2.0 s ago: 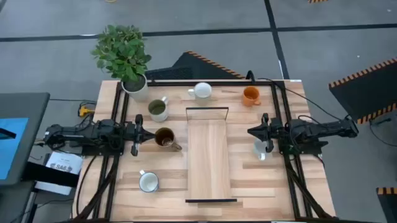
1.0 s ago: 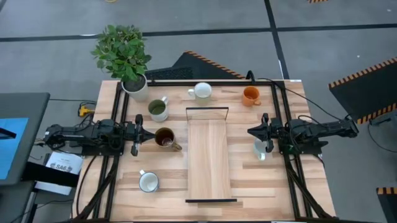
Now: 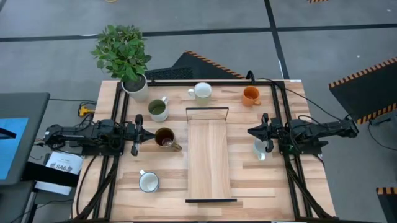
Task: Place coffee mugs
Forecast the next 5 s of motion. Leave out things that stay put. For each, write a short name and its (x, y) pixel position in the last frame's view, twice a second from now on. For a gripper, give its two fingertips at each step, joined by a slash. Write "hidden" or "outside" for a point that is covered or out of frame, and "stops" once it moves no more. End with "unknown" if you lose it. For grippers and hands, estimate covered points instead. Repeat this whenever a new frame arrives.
orange mug: (251, 97) (251, 97) (251, 97) (251, 97) (251, 97) (251, 97) (251, 97) (251, 97) (250, 96) (248, 95) (243, 100)
robot's right gripper: (248, 132)/(248, 130) (248, 132)/(248, 130) (248, 132)/(248, 130) (248, 132)/(248, 130) (248, 132)/(248, 130) (264, 112)/(264, 111) (242, 88)/(244, 86) (244, 97)/(250, 92) (243, 103)/(248, 98) (252, 101)/(253, 101) (242, 116)/(242, 115)

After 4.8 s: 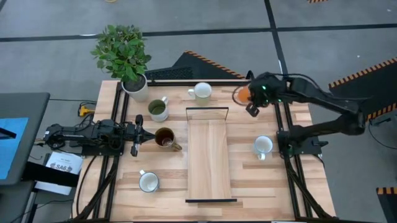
orange mug: (247, 95) (237, 107) (226, 119) (220, 126) stops
robot's left gripper: (156, 137)/(156, 137) (156, 137)/(156, 137) (156, 137)/(156, 137) (156, 137)/(156, 137) (156, 137)/(156, 137) (156, 137)/(156, 137) (156, 137)/(156, 137) (156, 137)/(156, 137) (156, 137)/(156, 137) (156, 135)/(156, 135) (154, 124)/(154, 127)
robot's right gripper: (247, 100)/(247, 100) (230, 141)/(230, 140) (225, 137)/(225, 136) (221, 133)/(221, 132) (221, 133)/(220, 131) (220, 135)/(220, 132) (223, 134)/(222, 126) (233, 127)/(234, 118) (238, 121)/(240, 113) (234, 115)/(237, 107) (231, 116)/(234, 108)

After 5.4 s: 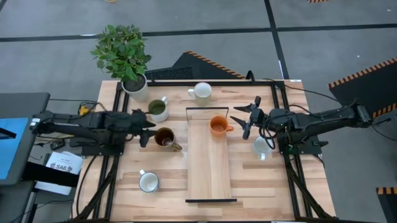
brown mug: (166, 139) (167, 139) (168, 141) (178, 136) (190, 134) (197, 132) (198, 130) stops
robot's left gripper: (156, 125)/(159, 131) (157, 130)/(162, 135) (161, 133)/(163, 137) (173, 120)/(173, 120) (190, 121)/(190, 121) (195, 120)/(196, 120) (196, 118)/(196, 119) (195, 114)/(195, 115) (181, 117)/(181, 118) (169, 121)/(169, 122) (162, 108)/(164, 112)

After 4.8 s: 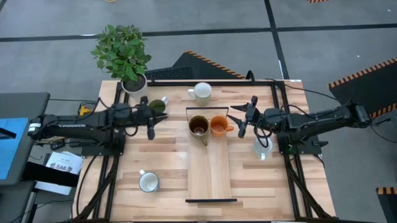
white mug with green interior: (159, 110) (159, 110) (159, 110) (165, 124) (171, 139) (182, 151) (193, 158) (196, 155) (199, 151) stops
robot's left gripper: (167, 114)/(167, 116) (159, 106)/(163, 112) (160, 111)/(163, 117) (161, 117)/(161, 118) (169, 137)/(169, 138) (175, 169)/(175, 169) (187, 167)/(187, 167) (190, 161)/(189, 161) (192, 158)/(190, 160) (193, 149)/(189, 154) (182, 143)/(180, 150)

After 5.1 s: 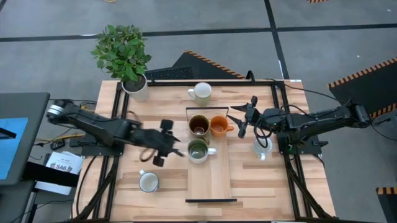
pale blue mug: (262, 147) (262, 147) (262, 147) (262, 147) (262, 147) (262, 147) (255, 148) (239, 149) (227, 148) (223, 146) (221, 146)
robot's left gripper: (181, 142)/(179, 149) (164, 124)/(165, 132) stops
robot's right gripper: (228, 115)/(231, 107) (227, 115)/(231, 107) (232, 112)/(237, 105) (259, 138)/(265, 133) (262, 140)/(268, 135) (262, 141)/(268, 136) (260, 138)/(261, 137) (234, 142)/(234, 140) (230, 141)/(230, 140) (223, 140)/(224, 137) (222, 143)/(223, 137)

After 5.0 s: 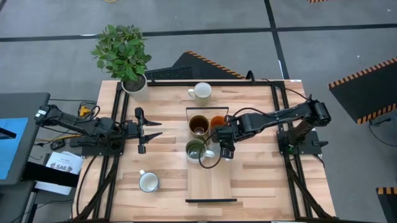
white mug with dark rim: (149, 181) (149, 181) (149, 181) (149, 181) (149, 181) (149, 181) (149, 181) (149, 181) (149, 181) (151, 177) (153, 173)
robot's left gripper: (162, 124)/(162, 132) (162, 124)/(162, 132) (162, 125)/(163, 132) (162, 125)/(163, 132) (162, 125)/(163, 132) (166, 143)/(165, 150) (155, 170)/(152, 177) (150, 169)/(148, 176) (148, 169)/(148, 177) (151, 170)/(151, 171) (166, 163)/(166, 163)
robot's right gripper: (222, 143)/(223, 137) (224, 138)/(225, 130) (238, 125)/(241, 117) (231, 121)/(233, 113) stops

